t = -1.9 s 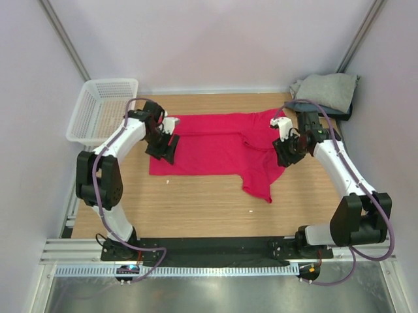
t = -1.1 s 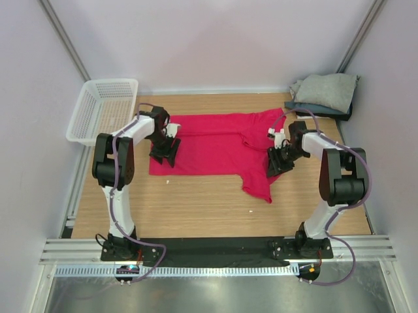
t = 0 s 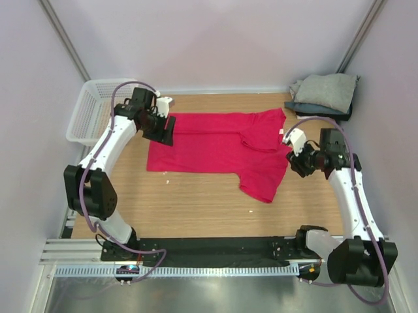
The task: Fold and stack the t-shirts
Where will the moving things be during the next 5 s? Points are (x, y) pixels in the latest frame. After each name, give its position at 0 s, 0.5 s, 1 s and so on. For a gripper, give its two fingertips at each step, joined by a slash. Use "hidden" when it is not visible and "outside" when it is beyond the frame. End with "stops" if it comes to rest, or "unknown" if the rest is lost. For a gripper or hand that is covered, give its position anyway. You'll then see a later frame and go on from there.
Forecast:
red t-shirt: (227, 146) (227, 146) (227, 146) (227, 146) (226, 146) (226, 145) (226, 145) (226, 145) (225, 143) (223, 138) (222, 135)
robot's left gripper: (161, 141)/(173, 144) (158, 147)/(170, 151) (158, 150)/(170, 153) (157, 150)/(169, 153) (153, 153)/(165, 156) (145, 164)/(155, 166) (146, 169)/(152, 170) (151, 171)/(151, 171) (155, 162)/(155, 162) (155, 140)/(155, 140) (157, 130)/(157, 130)
robot's right gripper: (291, 169)/(297, 162) (282, 203)/(282, 193) (272, 207)/(271, 197) (268, 203)/(267, 197) (270, 190)/(270, 190) (270, 186)/(270, 186) (271, 186)/(271, 186) (272, 186)/(272, 186) (273, 163)/(273, 163) (276, 130)/(276, 130) (267, 108)/(267, 108)

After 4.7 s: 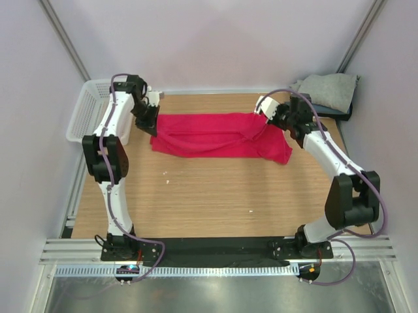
robot's left gripper: (156, 136)/(156, 136) (156, 130)/(156, 130) (154, 128)/(154, 128) (146, 121)/(152, 122) (157, 119)/(165, 120) (163, 141)/(169, 142) (163, 142)/(169, 143) (163, 142)/(169, 143) (163, 142)/(169, 143) (161, 144)/(168, 145) (159, 150)/(165, 151)
robot's right gripper: (275, 116)/(275, 116) (263, 106)/(263, 106) (263, 101)/(263, 101) (262, 102)/(264, 100) (264, 90)/(271, 84) (289, 124)/(297, 122) (277, 146)/(283, 144) (279, 147)/(285, 145) (281, 147)/(284, 146) (287, 146)/(287, 146) (290, 149)/(290, 149)

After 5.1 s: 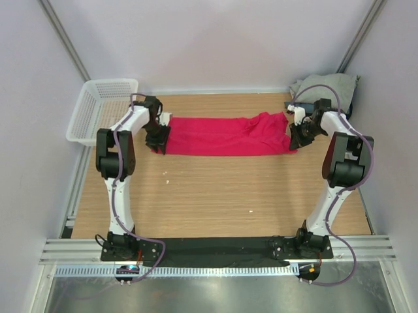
red t-shirt: (225, 136) (225, 136) (224, 136) (221, 138) (219, 138) (218, 138) (217, 139) (213, 141) stops
robot's left gripper: (159, 152)/(165, 153) (157, 133)/(163, 134) (161, 140)/(166, 141) (157, 155)/(163, 157) (161, 147)/(168, 150) (162, 150)/(168, 154) (161, 153)/(167, 157) (169, 170)/(174, 175) (175, 165)/(179, 171) (180, 170)/(184, 177) (175, 190)/(180, 196)
robot's right gripper: (291, 149)/(291, 149) (294, 124)/(299, 122) (268, 129)/(272, 128) (262, 122)/(267, 121) (260, 106)/(267, 105) (267, 124)/(274, 124) (263, 132)/(270, 132) (254, 120)/(262, 119) (255, 116)/(264, 115) (260, 115)/(270, 114) (260, 123)/(269, 122)

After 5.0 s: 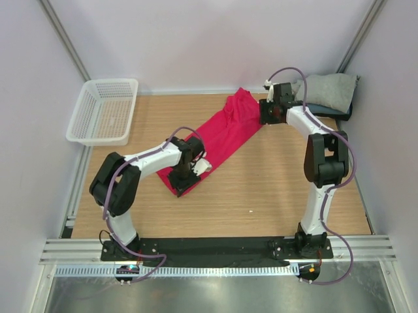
red t-shirt: (212, 142) (212, 143) (216, 148) (221, 154) (226, 157) (229, 159) stops
robot's left gripper: (175, 190)/(179, 196) (177, 196)/(179, 198) (190, 208)/(190, 208) (221, 219)/(221, 219) (239, 223)/(239, 223) (245, 225)/(245, 225) (248, 224)/(249, 226) (236, 203)/(239, 217) (210, 167)/(222, 176) (204, 199)/(217, 198) (199, 213)/(209, 209)
robot's right gripper: (260, 123)/(269, 122) (259, 127)/(268, 125) (257, 123)/(266, 121) (250, 114)/(259, 113) (247, 114)/(256, 112) (245, 114)/(254, 113) (245, 115)/(254, 113) (270, 95)/(284, 95) (261, 173)/(270, 180) (258, 209)/(267, 218) (251, 212)/(261, 221)

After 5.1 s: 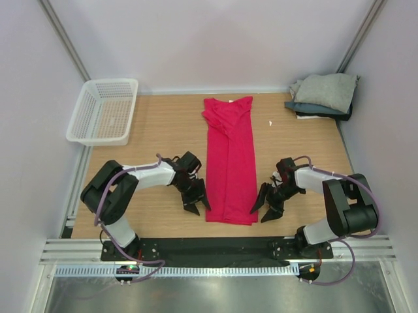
red t-shirt: (231, 160) (231, 158) (231, 150) (230, 137) (230, 136) (229, 135) (229, 134) (229, 134) (231, 135) (237, 136) (236, 139)
robot's left gripper: (200, 213)/(210, 209) (208, 214)/(214, 210) (213, 211)/(213, 211) (213, 144)/(213, 144) (197, 137)/(207, 130) (199, 162)/(209, 155) (203, 169)/(213, 162) (208, 170)/(215, 164) (214, 166)/(214, 166) (215, 150)/(215, 150) (213, 155)/(213, 155)
robot's right gripper: (251, 213)/(261, 221) (246, 216)/(254, 223) (252, 215)/(252, 215) (252, 147)/(252, 148) (248, 136)/(254, 141) (253, 166)/(259, 172) (251, 164)/(258, 169) (250, 164)/(256, 168) (254, 170)/(254, 170) (259, 159)/(259, 159) (261, 164)/(261, 164)

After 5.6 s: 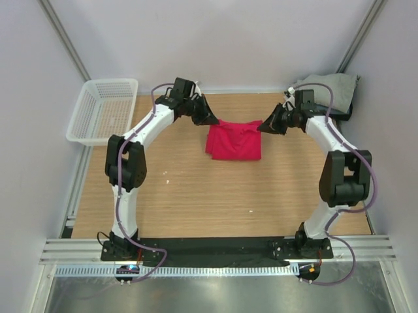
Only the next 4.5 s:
red t-shirt: (234, 140) (234, 138) (234, 138) (234, 138) (234, 138) (235, 136) (251, 129) (275, 105) (295, 90) (314, 81)
robot's left gripper: (218, 123)/(218, 123) (208, 119)/(216, 114) (217, 130)/(224, 125) (220, 144)/(227, 138) (220, 144)/(227, 139) (220, 145)/(227, 140) (220, 136)/(227, 131) (209, 132)/(217, 129) (213, 134)/(221, 131) (218, 136)/(225, 133)
robot's right gripper: (259, 130)/(259, 130) (257, 118)/(265, 123) (259, 142)/(267, 149) (254, 139)/(260, 146) (251, 132)/(256, 140) (247, 134)/(250, 138) (258, 126)/(259, 126) (285, 100)/(285, 100) (302, 79)/(302, 79) (334, 71)/(334, 71)

